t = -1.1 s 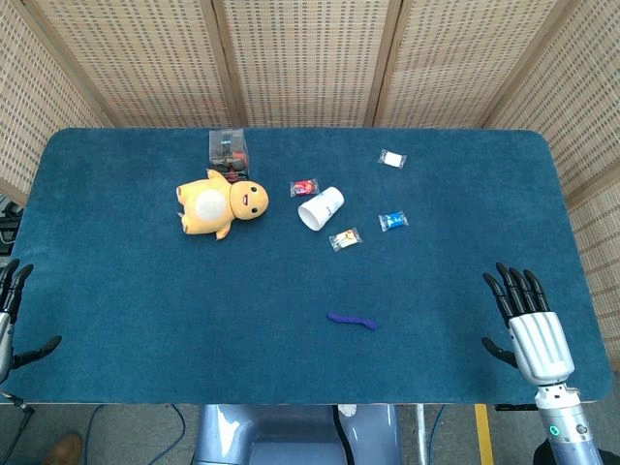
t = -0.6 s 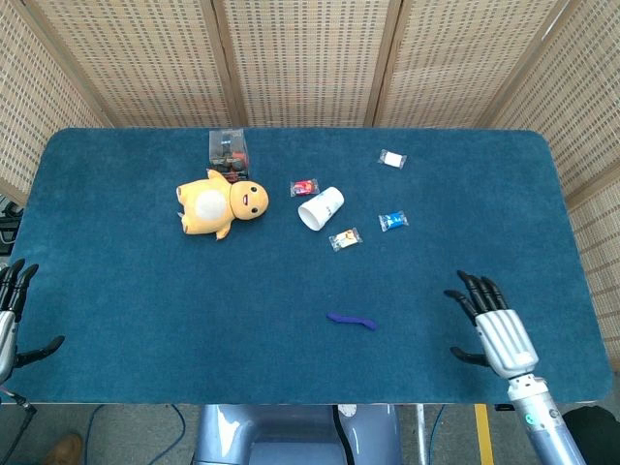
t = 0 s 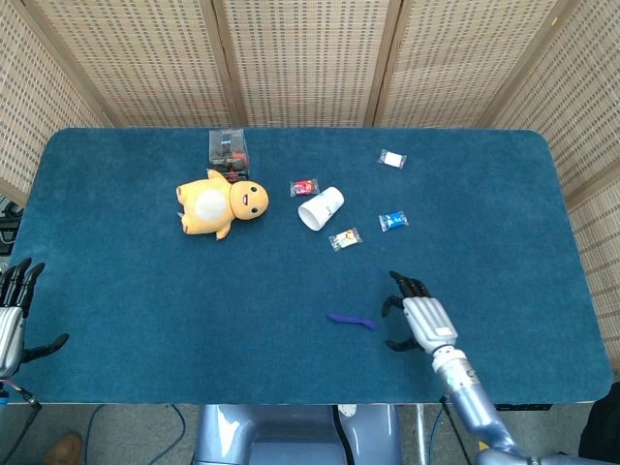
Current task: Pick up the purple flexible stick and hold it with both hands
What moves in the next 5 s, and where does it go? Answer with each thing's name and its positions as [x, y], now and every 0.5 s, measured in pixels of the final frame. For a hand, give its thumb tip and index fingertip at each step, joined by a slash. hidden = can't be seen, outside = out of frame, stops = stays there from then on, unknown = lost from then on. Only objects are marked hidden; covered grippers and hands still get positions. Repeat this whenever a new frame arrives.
purple flexible stick: [352, 321] [352, 321] [352, 321] [352, 321] [350, 321] [341, 314] [317, 287] [300, 267] [299, 270] stops
left robot hand: [68, 335]/[44, 264] [70, 336]/[46, 264] [71, 336]/[48, 264] [71, 336]/[48, 264] [72, 336]/[51, 264] [81, 329]/[64, 258] [127, 301]/[127, 232] [208, 280]/[224, 229] [266, 276]/[281, 242] [281, 278]/[291, 258] [285, 272]/[292, 260]
right robot hand: [387, 342]/[384, 315] [362, 332]/[361, 315] [358, 329]/[357, 316] [360, 328]/[360, 318] [360, 326]/[359, 318] [350, 319]/[351, 311] [328, 293]/[329, 284] [310, 273]/[312, 265] [308, 275]/[310, 268] stops

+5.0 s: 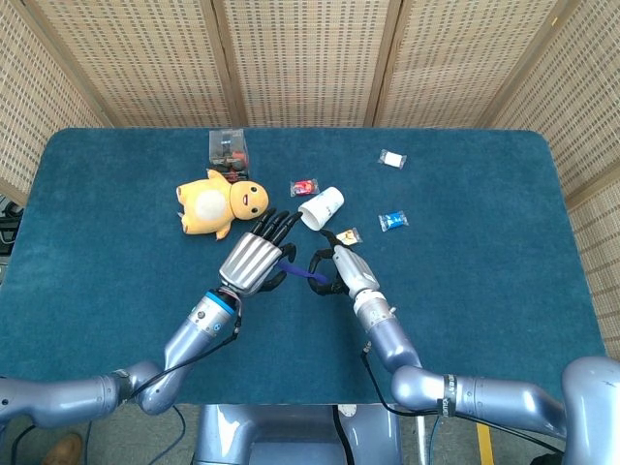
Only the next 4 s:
purple flexible stick: [302, 272] [302, 272] [302, 273] [302, 274] [303, 274] [304, 274] [306, 275] [303, 271] [291, 261]
left robot hand: [285, 272]/[292, 260] [285, 271]/[289, 264] [283, 271]/[286, 264] [281, 270]/[283, 264] [282, 271]/[284, 264] [284, 270]/[287, 264] [286, 269]/[288, 264] [281, 265]/[283, 260] [259, 252]/[262, 246]
right robot hand: [309, 279]/[311, 271] [308, 279]/[310, 271] [309, 280]/[310, 272] [309, 280]/[311, 272] [310, 280]/[312, 273] [310, 281]/[312, 274] [311, 282]/[313, 275] [313, 280]/[315, 272] [322, 275]/[324, 267]

